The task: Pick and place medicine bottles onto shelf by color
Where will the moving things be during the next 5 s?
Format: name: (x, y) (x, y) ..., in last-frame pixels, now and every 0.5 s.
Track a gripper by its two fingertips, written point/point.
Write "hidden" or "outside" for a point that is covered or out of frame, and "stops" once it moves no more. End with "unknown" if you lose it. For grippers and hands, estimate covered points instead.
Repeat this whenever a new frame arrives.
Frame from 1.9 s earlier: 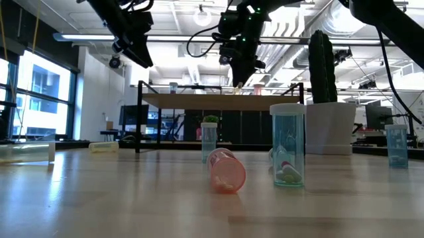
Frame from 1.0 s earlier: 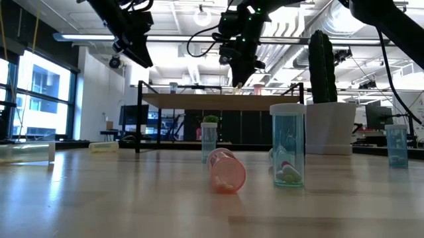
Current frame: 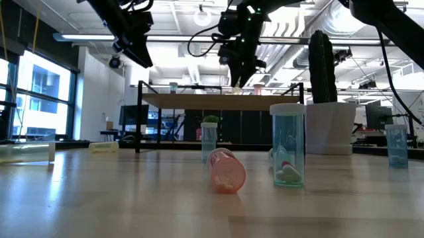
robot's right gripper: (234, 87)/(241, 88) (234, 86)/(241, 87) (235, 71)/(241, 73) (238, 54)/(242, 57) (240, 69)/(242, 74) (229, 94)/(231, 99) (229, 114)/(230, 118) (221, 130)/(224, 133) (210, 144)/(213, 146) (205, 144)/(208, 147) (206, 145)/(207, 146)

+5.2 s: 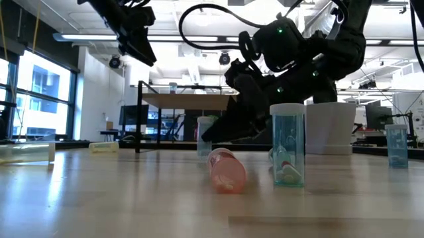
teal pill bottle: (205, 138) (179, 116) (156, 78) (146, 50) (146, 48) (145, 46) (146, 46) (151, 49) (174, 44) (192, 48) (202, 66)
robot's left gripper: (153, 65)/(155, 61) (155, 54)/(151, 46) (150, 43)/(140, 32) (149, 40)/(139, 28) (154, 43)/(146, 31) (153, 45)/(148, 37) (153, 45)/(148, 38) (154, 47)/(150, 41) (177, 41)/(177, 37) (193, 41)/(194, 40) (204, 62)/(206, 60)
robot's right gripper: (203, 139)/(204, 141) (176, 117)/(179, 120) (155, 77)/(158, 81) (145, 48)/(148, 53) (145, 46)/(148, 50) (146, 47)/(149, 51) (147, 48)/(150, 53) (162, 40)/(169, 52) (201, 8)/(206, 17) (225, 9)/(230, 16) (233, 23)/(238, 29)

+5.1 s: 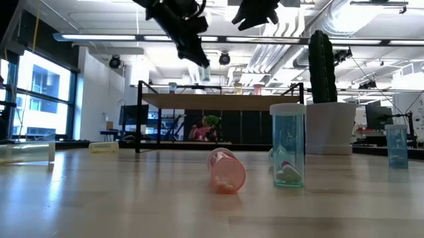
teal pill bottle: (204, 70) (203, 85) (201, 91) stops
robot's left gripper: (206, 67)/(207, 65) (203, 85)/(204, 84) (201, 88)/(202, 87) (200, 89)/(203, 87) (200, 83)/(203, 80) (191, 52)/(193, 47) (189, 44)/(187, 35) (190, 52)/(186, 41) (192, 46)/(188, 34) (190, 43)/(187, 33) (189, 45)/(186, 35)
robot's right gripper: (233, 24)/(238, 30) (233, 24)/(239, 30) (233, 24)/(239, 30) (233, 24)/(239, 30) (233, 24)/(239, 30) (233, 25)/(239, 30) (238, 29)/(245, 33) (251, 42)/(259, 46) (253, 67)/(262, 70) (251, 79)/(260, 81) (255, 88)/(264, 89)

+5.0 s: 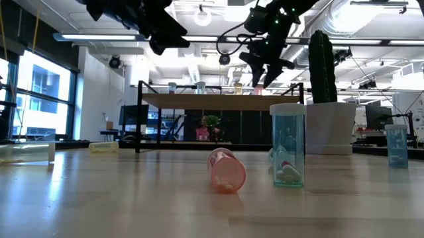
pink pill bottle: (258, 91) (259, 91) (259, 91) (262, 90) (265, 90) stops
robot's left gripper: (189, 45)/(186, 35) (189, 45)/(186, 35) (188, 46)/(185, 36) (188, 46)/(185, 36) (188, 46)/(185, 36) (188, 46)/(185, 36) (188, 47)/(185, 37) (172, 50)/(171, 43) (142, 62)/(141, 54) (100, 86)/(98, 79) (57, 111)/(50, 104)
robot's right gripper: (255, 88)/(264, 89) (257, 89)/(266, 89) (257, 89)/(264, 89) (260, 89)/(265, 89) (265, 88)/(270, 88) (264, 88)/(269, 88) (263, 87)/(270, 87) (258, 69)/(264, 70) (248, 56)/(253, 57) (229, 62)/(234, 64) (224, 61)/(230, 62)

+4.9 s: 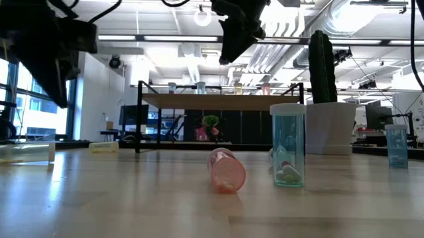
yellow pill bottle with white cap: (25, 153) (25, 153) (25, 153) (26, 153) (28, 151) (42, 138) (94, 100) (147, 62) (178, 40) (193, 29) (203, 24)
robot's left gripper: (64, 107)/(58, 100) (39, 121)/(31, 112) (28, 138)/(18, 134) (21, 160)/(11, 162) (17, 165)/(11, 166) (34, 153)/(28, 152) (101, 115)/(98, 111) (157, 76)/(155, 71) (184, 40)/(183, 36) (197, 37)/(198, 33) (208, 33)/(209, 29)
robot's right gripper: (224, 60)/(230, 62) (224, 61)/(230, 63) (224, 61)/(230, 63) (224, 61)/(230, 63) (224, 61)/(230, 63) (224, 61)/(230, 63) (220, 58)/(225, 62) (204, 19)/(207, 26) (199, 4)/(199, 13) (198, 2)/(198, 10) (205, 11)/(205, 19)

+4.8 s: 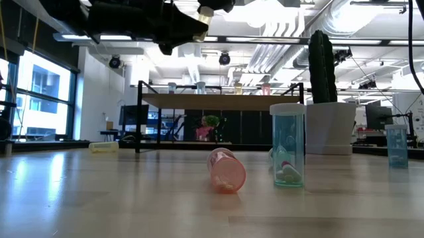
yellow pill bottle with white cap: (203, 24) (204, 24) (204, 25) (209, 31) (221, 45) (233, 59) (239, 75) (239, 85) stops
robot's left gripper: (207, 33)/(208, 29) (208, 33)/(209, 29) (208, 34)/(209, 30) (207, 40)/(209, 34) (199, 35)/(202, 30) (177, 33)/(179, 27) (171, 36)/(172, 31) (171, 36)/(172, 31) (171, 36)/(172, 31) (171, 37)/(172, 31) (169, 42)/(170, 37)
robot's right gripper: (200, 3)/(200, 12) (206, 12)/(206, 19) (206, 13)/(206, 18) (209, 15)/(209, 19) (231, 13)/(233, 15) (240, 49)/(242, 51) (237, 70)/(240, 71) (237, 81)/(240, 82) (237, 81)/(241, 83) (238, 81)/(243, 83) (239, 58)/(244, 61)

